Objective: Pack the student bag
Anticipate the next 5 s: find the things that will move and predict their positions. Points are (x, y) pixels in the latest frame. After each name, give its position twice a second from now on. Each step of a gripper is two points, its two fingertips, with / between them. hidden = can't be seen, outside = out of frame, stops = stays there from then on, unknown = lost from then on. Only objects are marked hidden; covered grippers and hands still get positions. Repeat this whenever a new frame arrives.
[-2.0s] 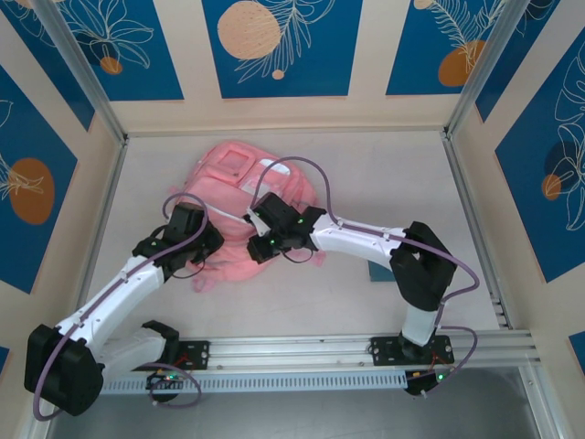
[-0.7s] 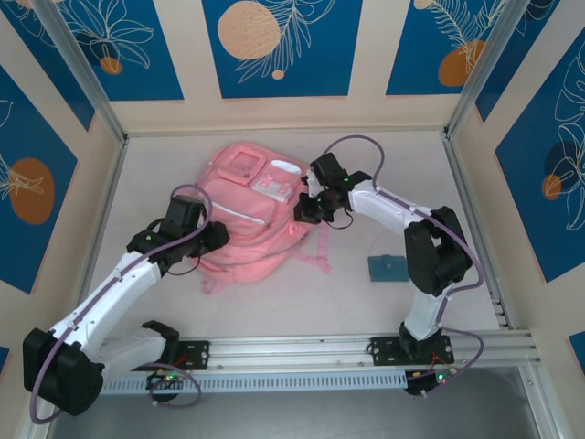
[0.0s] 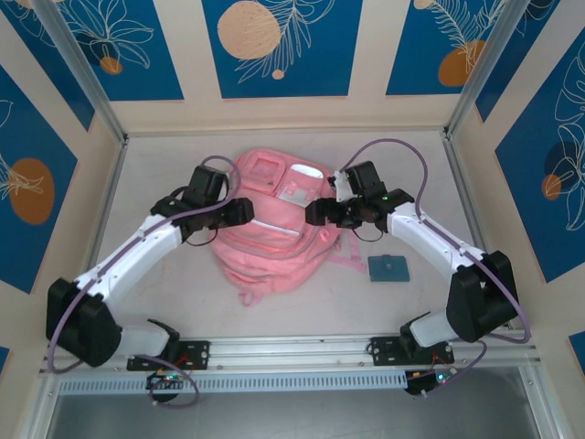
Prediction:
robot's left gripper: (232, 215)/(249, 212) (224, 213)/(240, 209) (222, 216)/(238, 212) (223, 217)/(239, 212) (225, 217)/(241, 212) (266, 200)/(275, 199) (291, 211)/(291, 211) (291, 214)/(291, 214) (281, 203)/(291, 200) (270, 229)/(287, 228) (290, 260)/(302, 261)
robot's right gripper: (307, 218)/(328, 219) (286, 225)/(307, 225) (281, 246)/(300, 241) (289, 253)/(300, 249) (292, 252)/(297, 249) (306, 238)/(307, 238) (309, 241)/(310, 241) (295, 252)/(295, 252) (306, 239)/(319, 239) (315, 227)/(332, 237) (320, 222)/(336, 235)

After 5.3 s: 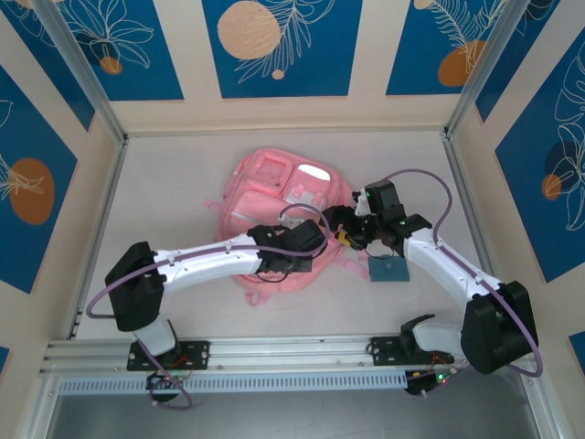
pink backpack: (283, 219) (283, 219) (283, 219) (283, 219) (284, 219) (293, 223) (297, 223) (298, 223) (298, 223) (298, 219) (295, 215)
robot's left gripper: (293, 257)/(301, 258) (293, 259)/(293, 259) (293, 256)/(293, 256) (288, 253)/(288, 253) (259, 251)/(259, 251) (293, 252)/(293, 252) (308, 253)/(308, 253) (295, 252)/(295, 252) (259, 246)/(259, 246) (252, 234)/(252, 234) (251, 228)/(251, 228)
robot's right gripper: (320, 223)/(336, 235) (319, 224)/(335, 236) (307, 232)/(319, 242) (309, 235)/(310, 235) (321, 226)/(327, 230) (328, 223)/(340, 234) (330, 236)/(338, 246) (334, 238)/(337, 241) (335, 237)/(338, 240) (332, 234)/(334, 236) (329, 228)/(330, 229)

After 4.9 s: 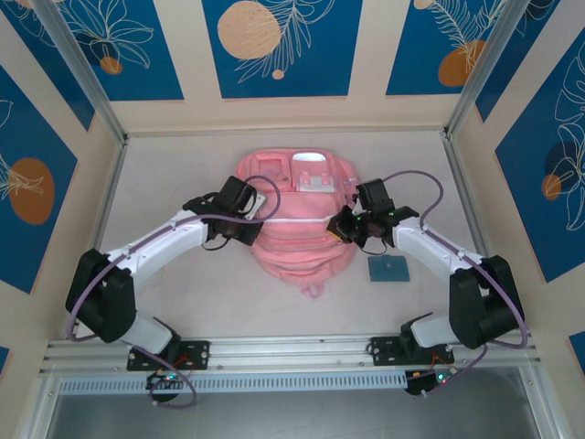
pink backpack: (298, 215) (284, 213) (272, 211) stops
teal wallet: (388, 268) (388, 268) (388, 268) (388, 269) (380, 266) (359, 258) (350, 254) (350, 254) (353, 248) (359, 238) (363, 238)
robot's left gripper: (252, 230)/(252, 230) (241, 224)/(241, 224) (210, 231)/(236, 234) (191, 216)/(225, 215) (192, 214)/(227, 212) (196, 217)/(231, 216) (203, 219)/(237, 220) (205, 220)/(239, 221) (209, 216)/(242, 218) (224, 209)/(254, 216) (273, 218)/(289, 232)
robot's right gripper: (330, 229)/(331, 231) (317, 223)/(319, 224) (317, 212)/(338, 220) (373, 252)/(396, 265) (372, 257)/(393, 270) (342, 244)/(363, 251) (363, 255)/(373, 265) (358, 255)/(364, 264) (359, 258)/(361, 260) (373, 238)/(374, 238) (385, 234)/(385, 234)

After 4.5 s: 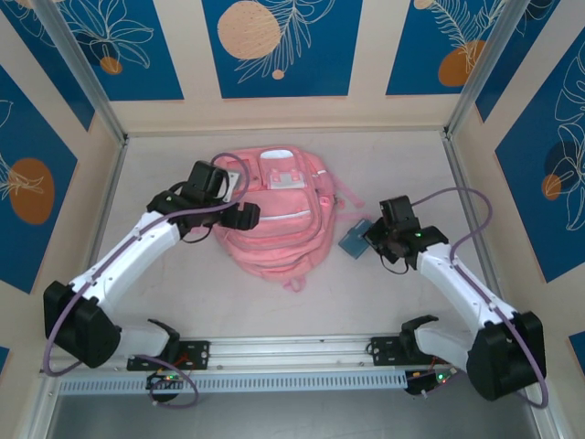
teal wallet: (359, 238) (363, 238) (366, 239) (362, 235) (330, 235) (331, 241) (334, 242) (334, 241) (328, 234) (322, 226) (317, 218)
robot's left gripper: (223, 210)/(254, 216) (272, 218)/(288, 232) (285, 227)/(291, 233) (288, 227)/(288, 227) (289, 201)/(289, 201) (279, 211)/(289, 224) (272, 220)/(284, 237) (273, 214)/(283, 227) (280, 217)/(282, 219) (297, 209)/(297, 209) (303, 207)/(304, 208)
robot's right gripper: (373, 239)/(374, 239) (385, 234)/(385, 234) (384, 239)/(384, 240) (380, 237)/(380, 238) (347, 228)/(347, 228) (347, 240)/(347, 240) (349, 241)/(349, 242) (348, 239)/(348, 239) (343, 232)/(343, 232) (339, 230)/(339, 230) (333, 217)/(333, 217)

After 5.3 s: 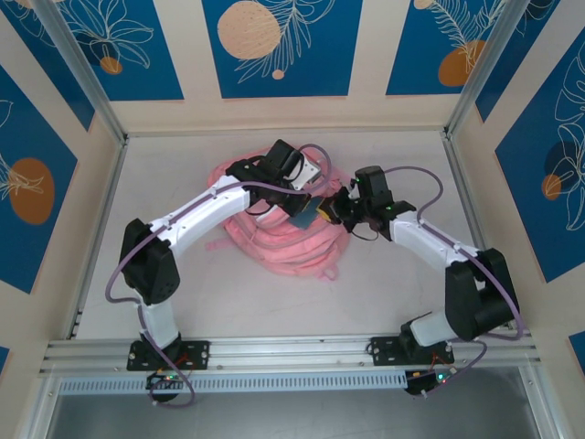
robot's left gripper: (304, 203)/(304, 204) (301, 197)/(301, 197) (286, 190)/(304, 200) (242, 226)/(262, 235) (248, 230)/(263, 240) (254, 235)/(259, 239) (254, 240)/(254, 240) (265, 250)/(265, 250) (267, 246)/(279, 250) (223, 222)/(250, 221) (215, 227)/(244, 221)
robot's right gripper: (320, 209)/(320, 209) (309, 198)/(313, 208) (335, 217)/(348, 234) (324, 216)/(343, 230) (306, 227)/(326, 239) (296, 235)/(316, 246) (288, 239)/(306, 248) (286, 246)/(294, 251) (295, 238)/(305, 243) (289, 238)/(304, 238) (272, 246)/(285, 243)

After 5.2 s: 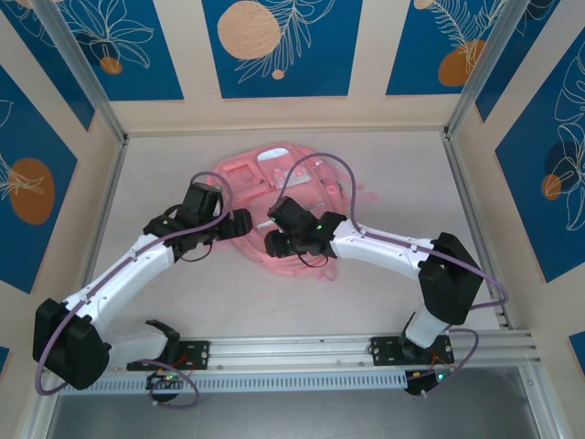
pink backpack: (279, 209) (279, 209) (279, 209) (279, 209) (276, 212) (275, 213) (274, 214) (271, 215) (265, 216) (261, 213) (269, 219)
robot's left gripper: (217, 228)/(245, 221) (246, 225)/(261, 220) (253, 230)/(262, 226) (256, 229)/(257, 229) (220, 227)/(233, 221) (221, 238)/(234, 229) (240, 235)/(247, 230) (240, 233)/(240, 233) (228, 233)/(229, 233) stops
robot's right gripper: (271, 245)/(281, 243) (274, 247)/(279, 246) (276, 246)/(277, 246) (308, 238)/(308, 238) (306, 239)/(307, 239) (261, 250)/(261, 250) (263, 249)/(263, 249) (305, 238)/(305, 238) (317, 219)/(317, 219) (309, 208)/(309, 208) (317, 224)/(317, 224)

